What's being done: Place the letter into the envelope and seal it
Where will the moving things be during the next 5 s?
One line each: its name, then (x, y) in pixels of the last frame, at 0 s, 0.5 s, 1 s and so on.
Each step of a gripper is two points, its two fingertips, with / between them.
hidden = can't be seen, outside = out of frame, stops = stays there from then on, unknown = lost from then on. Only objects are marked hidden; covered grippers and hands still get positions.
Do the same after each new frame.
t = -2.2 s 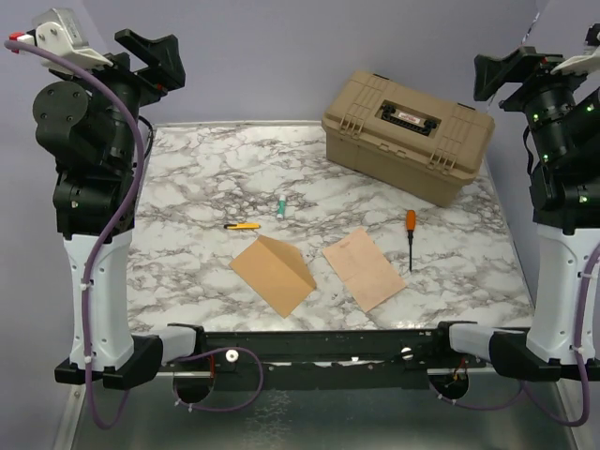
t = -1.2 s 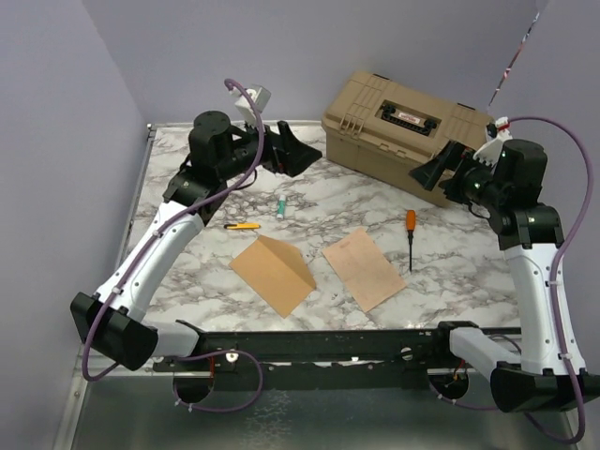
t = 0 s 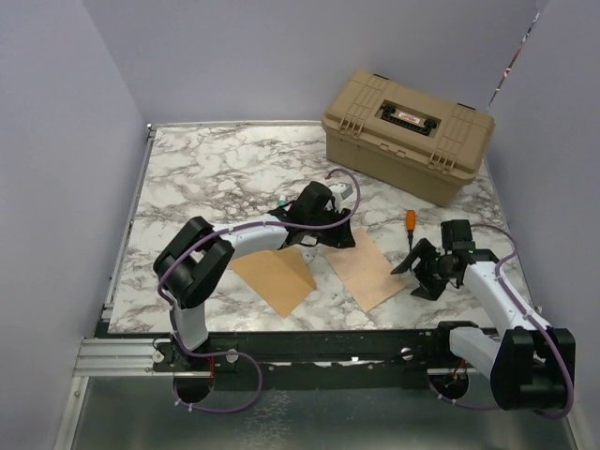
peach paper letter: (364, 269) (364, 269) (362, 264) (363, 244) (379, 181) (373, 157) (361, 156) (336, 143) (339, 149) (339, 155) (346, 154)
robot's left gripper: (347, 242)/(355, 245) (344, 254)/(346, 254) (343, 253)/(344, 253) (326, 222)/(348, 222) (328, 175)/(346, 160) (346, 168)/(349, 144) (347, 158)/(347, 157) (319, 131)/(319, 131) (325, 140)/(325, 140) (326, 149)/(326, 149) (321, 148)/(322, 152)
robot's right gripper: (394, 272)/(411, 291) (382, 262)/(395, 282) (380, 263)/(387, 275) (387, 239)/(387, 239) (397, 163)/(397, 163) (400, 150)/(400, 150) (395, 160)/(395, 160) (392, 155)/(394, 167) (382, 161)/(386, 158) (367, 150)/(362, 145) (367, 131)/(367, 131)

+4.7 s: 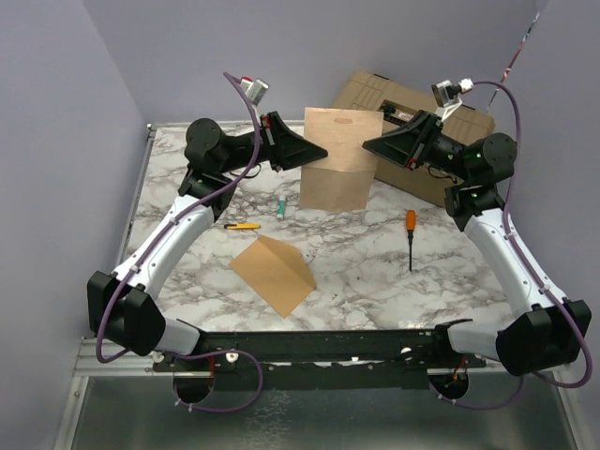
peach paper letter: (339, 157) (351, 152) (355, 146) (355, 140) (359, 134) (358, 145) (348, 154) (332, 150) (327, 159) (327, 167) (326, 166)
robot's left gripper: (326, 150)/(326, 150) (319, 158)/(320, 162) (324, 166)/(326, 170) (337, 168)/(338, 170) (339, 161)/(339, 161) (340, 146)/(340, 146) (335, 133)/(335, 133) (329, 129)/(329, 129) (330, 140)/(330, 140) stops
robot's right gripper: (365, 142)/(364, 141) (370, 121)/(370, 121) (377, 110)/(377, 110) (377, 106)/(377, 106) (377, 103)/(377, 103) (381, 116)/(382, 114) (382, 172)/(381, 135) (381, 165)/(387, 134) (365, 177)/(364, 151) (362, 188)/(356, 172) (358, 176)/(358, 176)

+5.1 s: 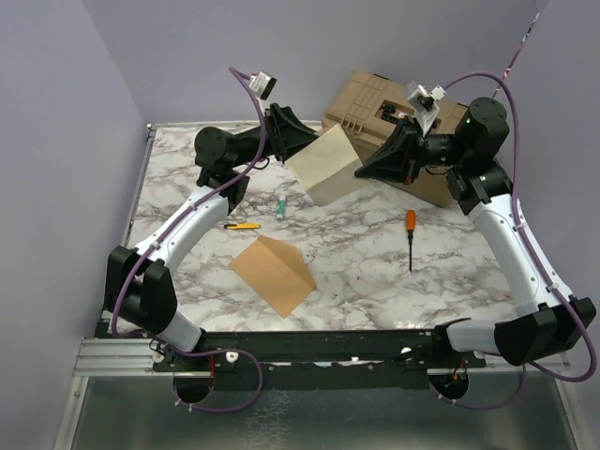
peach paper letter: (326, 165) (364, 115) (354, 142) (333, 171) (337, 180) (340, 188) (336, 185) (337, 149) (337, 143) (333, 157) (315, 203)
robot's left gripper: (335, 140)/(331, 142) (312, 156)/(315, 153) (292, 151)/(308, 154) (305, 141)/(315, 154) (327, 177)/(331, 189) (329, 185)/(330, 187) (328, 186)/(328, 186) (325, 152)/(325, 152) (326, 146)/(326, 146) (314, 160)/(326, 159) (250, 254)/(270, 240)
robot's right gripper: (357, 170)/(357, 170) (381, 127)/(381, 127) (368, 143)/(368, 143) (351, 175)/(351, 175) (350, 181)/(350, 181) (349, 178)/(349, 178) (348, 175)/(349, 163) (353, 156)/(360, 149) (346, 145)/(345, 145) (339, 145)/(339, 145) (304, 227)/(304, 227)

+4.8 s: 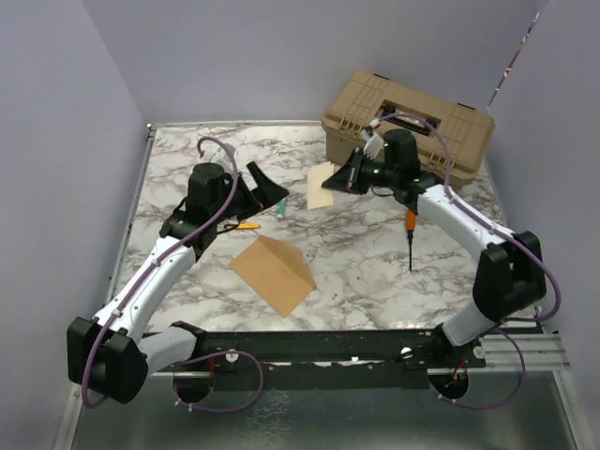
peach paper letter: (321, 186) (307, 229) (296, 258) (290, 264) (285, 264) (287, 263) (290, 263) (291, 264) (296, 264) (301, 257) (302, 256)
brown envelope: (275, 274) (275, 274) (275, 273) (277, 271) (279, 267) (283, 264) (286, 262) (288, 264) (294, 263) (300, 257) (300, 255)
robot's left gripper: (267, 203)/(289, 192) (250, 273)/(261, 265) (248, 283)/(261, 274) (252, 278)/(263, 270) (254, 275)/(264, 267) (254, 274)/(265, 266) (256, 272)/(266, 265) (267, 271)/(271, 267) (267, 271)/(271, 268) (266, 272)/(273, 266) (266, 271)/(275, 263)
robot's right gripper: (323, 185)/(323, 185) (295, 247)/(295, 247) (296, 258)/(296, 258) (293, 258)/(293, 258) (284, 259)/(284, 259) (280, 257)/(290, 257) (282, 255)/(302, 252) (285, 263)/(297, 261) (279, 261)/(299, 260) (280, 247)/(307, 243) (287, 247)/(312, 244)

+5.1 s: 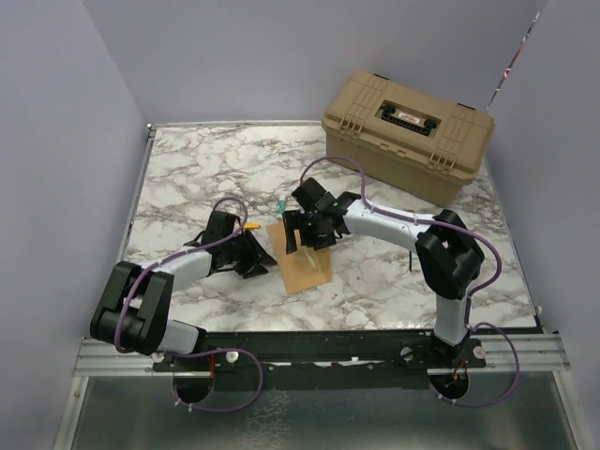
green glue stick: (281, 207) (281, 207) (281, 207) (281, 207) (281, 207) hidden hidden hidden (316, 209) stops
white glue stick cap: (282, 198) (282, 198) (282, 198) (282, 198) (282, 198) hidden hidden hidden (323, 203) stops
robot's left gripper: (268, 270)/(276, 262) (277, 268)/(281, 264) (277, 268)/(281, 265) (263, 265)/(272, 258) (242, 219)/(267, 208) (270, 211)/(287, 208) (278, 209)/(283, 209) (296, 211)/(297, 211) (316, 212)/(317, 212) stops
robot's right gripper: (288, 252)/(314, 249) (288, 261)/(312, 260) (283, 260)/(307, 261) (290, 226)/(314, 228) (302, 202)/(328, 205) (326, 206)/(347, 210) (331, 208)/(351, 212) (333, 194)/(355, 202) (323, 198)/(338, 206) (321, 203)/(333, 212) (318, 204)/(325, 211)

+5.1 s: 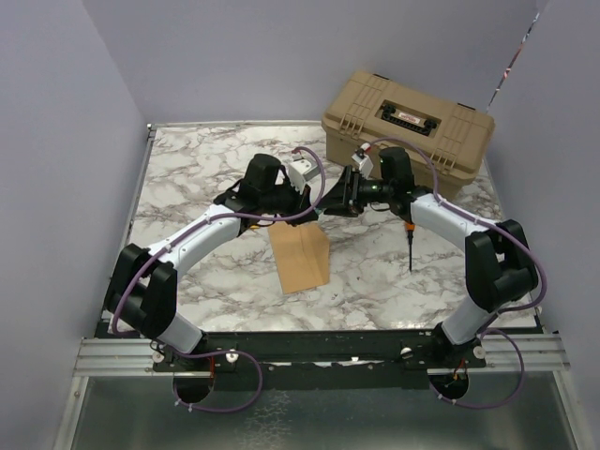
green glue stick: (314, 214) (313, 216) (302, 225) (298, 219) (296, 211) (297, 209) (305, 185) (312, 164) (310, 158) (309, 162) (309, 178)
white glue stick cap: (322, 208) hidden hidden hidden hidden hidden hidden hidden (367, 215) stops
robot's left gripper: (317, 215)/(317, 216) (316, 218)/(317, 219) (305, 226)/(305, 227) (300, 223)/(301, 224) (299, 213)/(299, 213) (300, 212)/(301, 212) (306, 187)/(307, 188) (314, 165)/(315, 165) (311, 156)/(312, 156) (311, 154)/(312, 154) (311, 165)/(315, 164)
robot's right gripper: (318, 205)/(324, 211) (319, 210)/(320, 210) (328, 194)/(329, 195) (333, 179)/(335, 179) (364, 215)/(367, 215) (365, 216)/(370, 216) (356, 210)/(376, 211) (319, 196)/(337, 195) (303, 170)/(310, 169) (304, 169)/(304, 169) (306, 188)/(306, 187)

